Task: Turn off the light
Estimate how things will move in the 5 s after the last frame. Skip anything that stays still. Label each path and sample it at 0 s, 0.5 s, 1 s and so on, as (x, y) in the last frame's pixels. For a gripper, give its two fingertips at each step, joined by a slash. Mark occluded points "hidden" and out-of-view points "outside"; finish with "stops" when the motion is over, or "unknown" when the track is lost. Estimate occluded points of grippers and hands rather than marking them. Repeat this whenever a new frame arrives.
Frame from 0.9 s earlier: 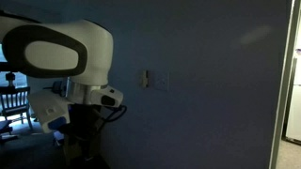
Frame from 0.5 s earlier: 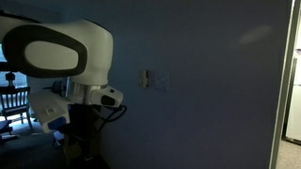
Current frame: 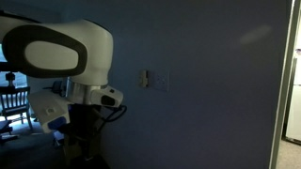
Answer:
robot gripper: (85, 167)/(91, 162) (85, 167)/(92, 161) (89, 161)/(97, 153) (96, 152)/(108, 143) (103, 142)/(120, 134) (109, 132)/(133, 125) (122, 126)/(143, 115) (134, 118)/(151, 103) (141, 101)/(153, 87) (142, 97)/(153, 83) (142, 92)/(151, 79)

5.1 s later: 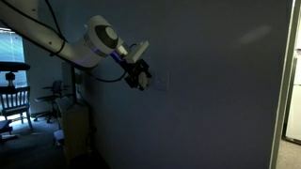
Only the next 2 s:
robot gripper: (142, 90)/(151, 77) (151, 90)/(158, 77) (156, 86)/(162, 74) (157, 87)/(163, 76) (157, 89)/(164, 78)

